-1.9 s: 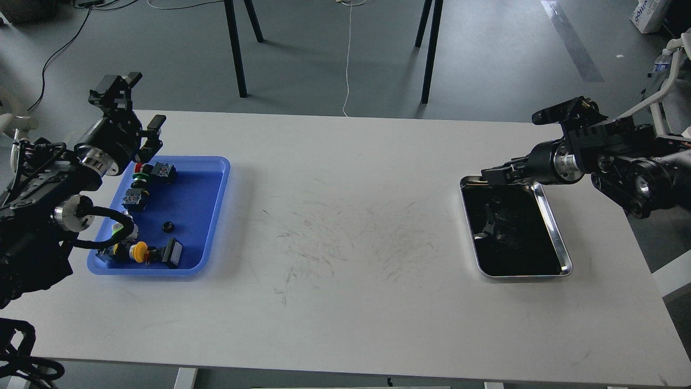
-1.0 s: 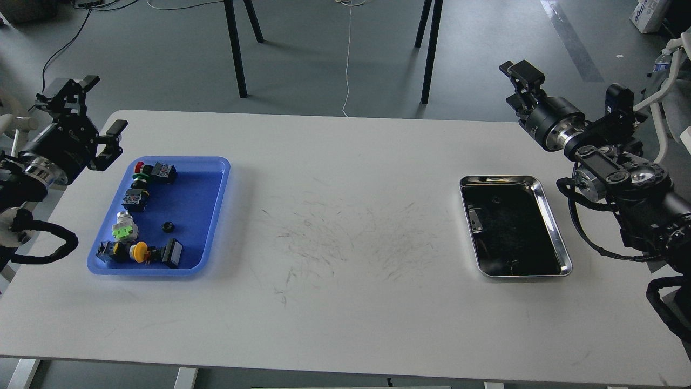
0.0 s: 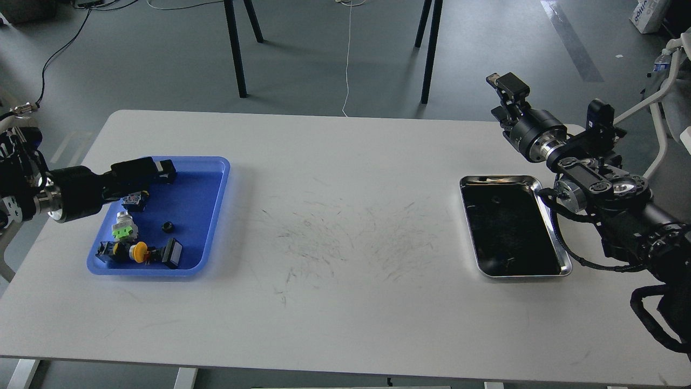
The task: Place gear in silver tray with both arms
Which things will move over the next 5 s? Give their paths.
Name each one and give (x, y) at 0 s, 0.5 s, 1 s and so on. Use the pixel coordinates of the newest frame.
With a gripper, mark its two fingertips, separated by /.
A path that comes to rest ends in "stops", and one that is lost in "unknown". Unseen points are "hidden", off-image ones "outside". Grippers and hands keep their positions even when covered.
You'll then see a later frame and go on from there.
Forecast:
robot's left gripper: (171, 163)/(148, 181) (154, 133)/(137, 158) (157, 148)/(124, 147) (177, 196)/(144, 188) (194, 220)/(164, 206) (183, 220)/(154, 209) (177, 226)/(155, 218) (179, 230)/(159, 224) (176, 229)/(161, 224) (178, 229)/(167, 225) (179, 227)/(174, 225)

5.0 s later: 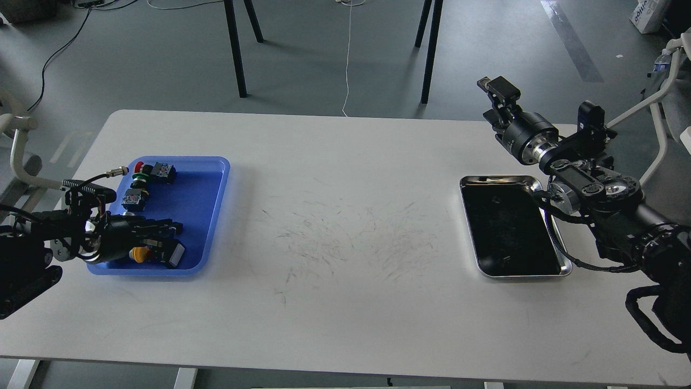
small black gear: (173, 227) (184, 209) (247, 163) (348, 198) (403, 230) (395, 227) (390, 228) (394, 245) (394, 253) stops
robot's left gripper: (179, 227)/(174, 225) (174, 207)/(170, 206) (259, 159)/(256, 159) (348, 194)/(345, 193) (397, 226)/(394, 224) (401, 224)/(398, 222) (391, 224)/(388, 222) (396, 244)/(392, 241) (402, 251)/(389, 243) (410, 229)/(389, 222) (353, 110)/(327, 121)
robot's right gripper: (482, 83)/(487, 112) (483, 82)/(488, 112) (484, 68)/(486, 100) (511, 40)/(501, 78) (512, 46)/(498, 85) (509, 48)/(497, 87) (507, 50)/(496, 89) (503, 51)/(494, 90) (502, 51)/(493, 90) (491, 56)/(485, 94) (484, 35)/(478, 75)

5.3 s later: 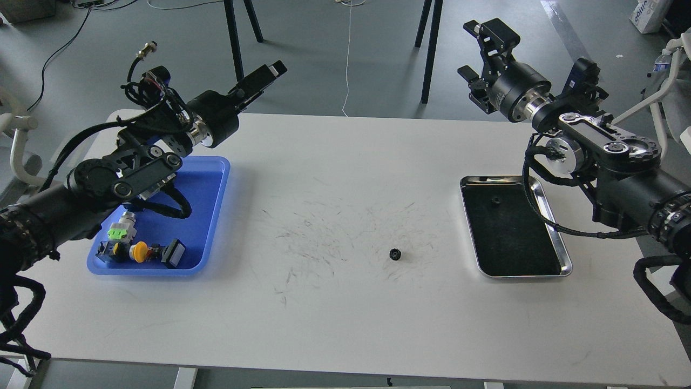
robot's left gripper: (279, 64)/(260, 86) (228, 58)/(222, 94) (201, 56)/(207, 96) (210, 68)/(218, 107) (212, 74)/(220, 113) (205, 81)/(215, 119) (200, 78)/(211, 117) stops
robot's right gripper: (468, 27)/(462, 68) (409, 43)/(418, 80) (364, 107)/(392, 115) (374, 206)/(397, 181) (397, 244)/(412, 215) (399, 270)/(411, 242) (392, 271)/(403, 245) (390, 268)/(400, 247) (386, 268)/(393, 251) (388, 265)/(396, 247) (392, 265)/(398, 249)

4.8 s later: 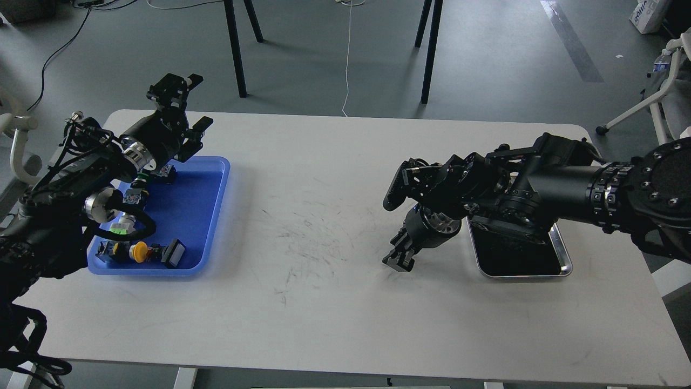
small black gear: (395, 254) (395, 256) (395, 257) (430, 235) (474, 229) (503, 229) (505, 236) stops
robot's left gripper: (197, 78)/(208, 117) (196, 82)/(207, 120) (196, 82)/(207, 121) (196, 90)/(207, 128) (197, 101)/(207, 138) (195, 106)/(205, 143) (196, 110)/(206, 147) (197, 111)/(207, 148) (195, 110)/(205, 147) (175, 90)/(192, 128) (166, 81)/(187, 119)
robot's right gripper: (390, 265)/(397, 247) (393, 263)/(397, 253) (396, 256)/(397, 255) (450, 202)/(450, 202) (501, 213)/(501, 212) (503, 232)/(503, 232) (504, 239)/(505, 237) (503, 246)/(516, 231) (483, 208)/(503, 190) (449, 128)/(473, 127) (488, 46)/(492, 85)

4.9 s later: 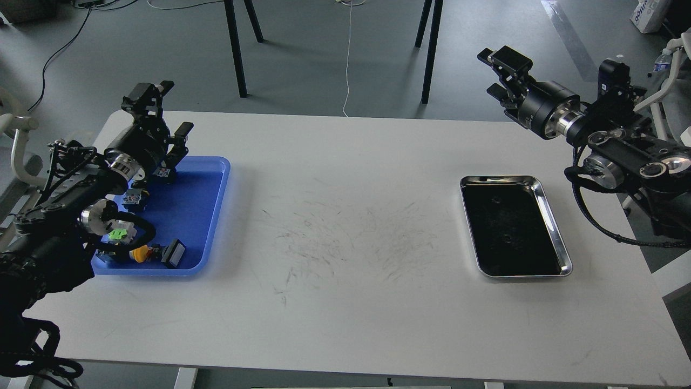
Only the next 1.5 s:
robot's left gripper: (168, 84)/(189, 122) (153, 43)/(181, 83) (169, 21)/(198, 63) (167, 35)/(198, 74)
robot's right gripper: (484, 53)/(492, 89) (490, 20)/(481, 66) (488, 8)/(468, 56) (507, 27)/(480, 72)

